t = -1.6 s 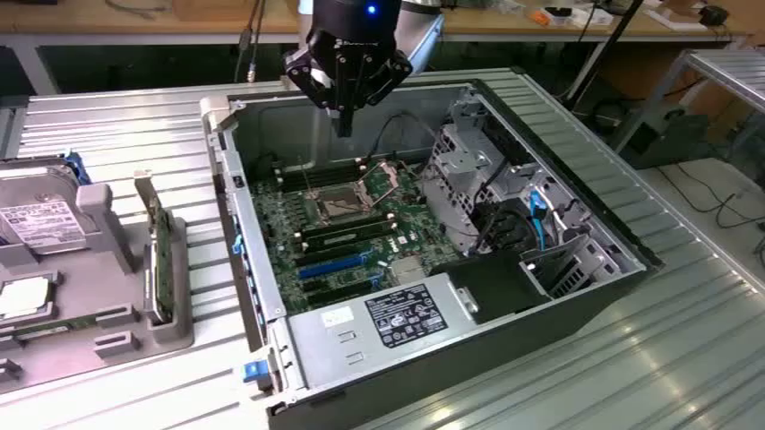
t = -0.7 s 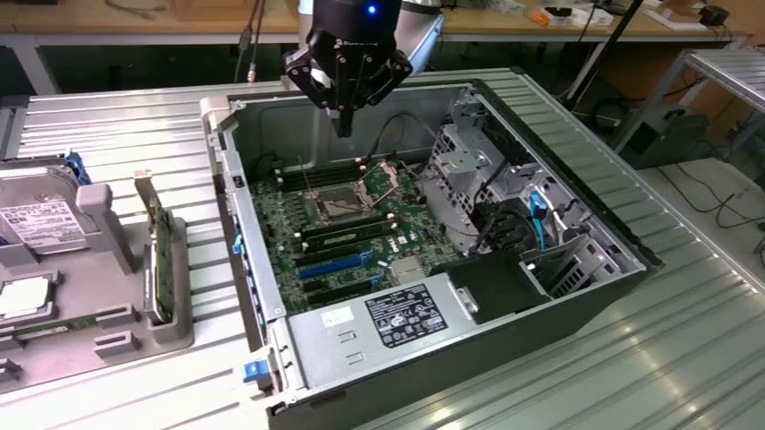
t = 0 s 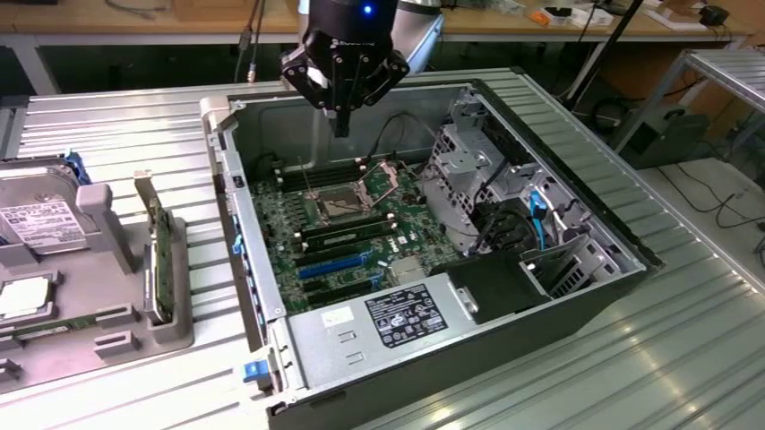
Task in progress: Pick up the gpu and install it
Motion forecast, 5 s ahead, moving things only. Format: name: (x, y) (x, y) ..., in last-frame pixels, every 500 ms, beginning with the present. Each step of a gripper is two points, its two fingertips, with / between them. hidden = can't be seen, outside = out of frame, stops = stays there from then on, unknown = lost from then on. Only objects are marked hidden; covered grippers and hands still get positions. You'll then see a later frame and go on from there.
black two-finger gripper: (338, 136)/(345, 136) (333, 137)/(340, 137) (328, 137)/(335, 137) (324, 138)/(331, 138) (320, 139)/(327, 139) (315, 140)/(322, 140) (310, 140)/(317, 140) (304, 141)/(311, 141) (298, 142)/(306, 142) (292, 143)/(300, 143) (286, 144)/(294, 144)

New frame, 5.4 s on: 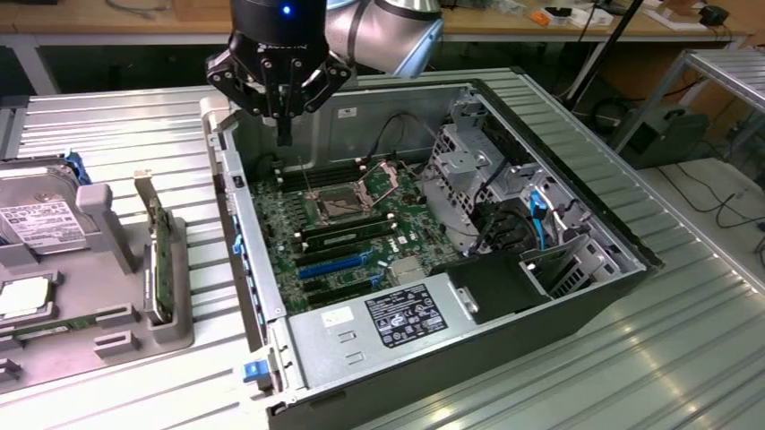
black two-finger gripper: (281, 145)/(288, 145) (277, 145)/(285, 145) (272, 146)/(279, 146) (264, 147)/(273, 147) (258, 149)/(265, 148) (251, 150)/(258, 149) (243, 151)/(252, 151) (234, 153)/(242, 153) (228, 154)/(237, 153) (221, 156)/(230, 154) (211, 158)/(220, 157)

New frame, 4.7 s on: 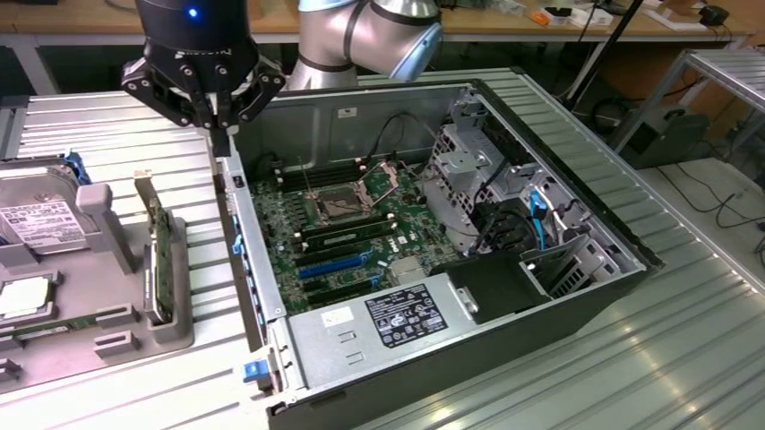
black two-finger gripper: (218, 156)/(226, 155) (207, 159)/(216, 158) (196, 161)/(206, 160) (185, 162)/(195, 161) (178, 164)/(187, 163) (169, 165)/(179, 164) (160, 167)/(169, 166) (150, 169)/(160, 168) (140, 170)/(150, 169) (131, 171)/(141, 170) (125, 172)/(136, 171)

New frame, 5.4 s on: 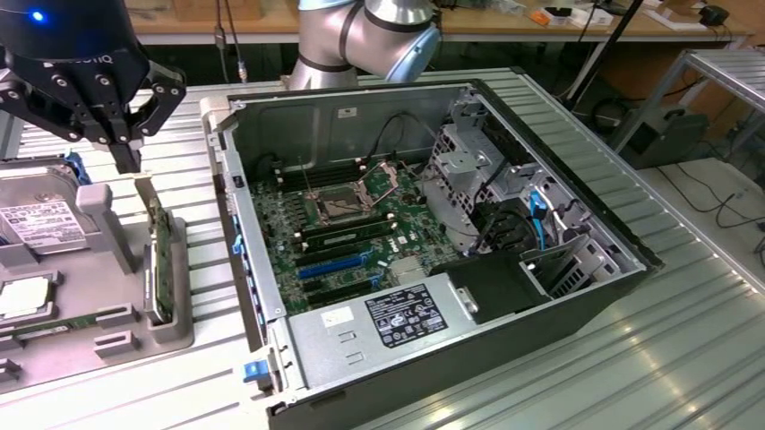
black two-finger gripper: (123, 172)/(135, 171) (123, 172)/(135, 171) (122, 172)/(137, 171) (118, 173)/(141, 170) (114, 173)/(145, 170) (110, 174)/(149, 170) (108, 174)/(152, 170) (108, 174)/(152, 170) (108, 174)/(152, 170) (107, 177)/(154, 172) (107, 179)/(157, 174)

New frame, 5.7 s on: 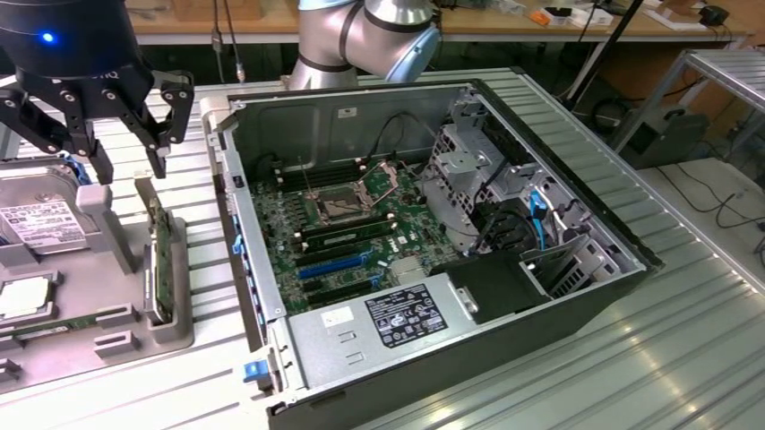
black two-finger gripper: (106, 183)/(160, 177) (108, 185)/(161, 179) (109, 188)/(162, 182) (110, 191)/(162, 185) (112, 194)/(163, 188) (113, 197)/(164, 191) (115, 200)/(165, 194) (117, 205)/(167, 199) (119, 211)/(169, 205) (122, 216)/(170, 209) (124, 221)/(172, 214)

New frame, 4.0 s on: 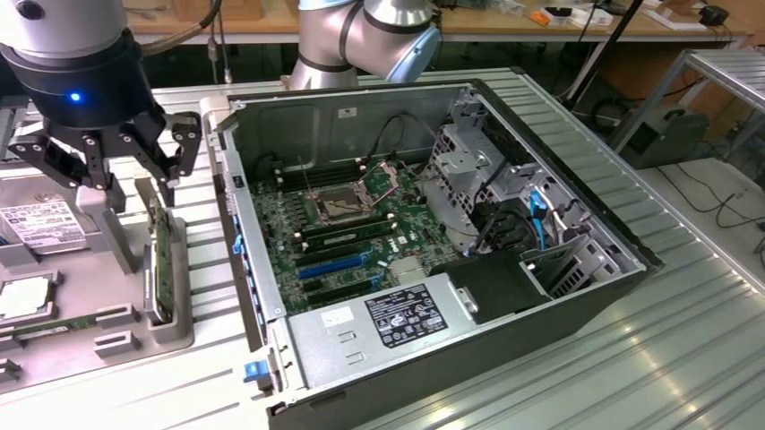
black two-finger gripper: (119, 211)/(169, 205) (122, 216)/(170, 209) (124, 221)/(172, 214) (124, 230)/(170, 223) (125, 239)/(170, 233) (127, 248)/(170, 242) (128, 257)/(172, 251) (130, 264)/(173, 258) (131, 268)/(174, 262) (132, 271)/(174, 265) (137, 272)/(170, 267)

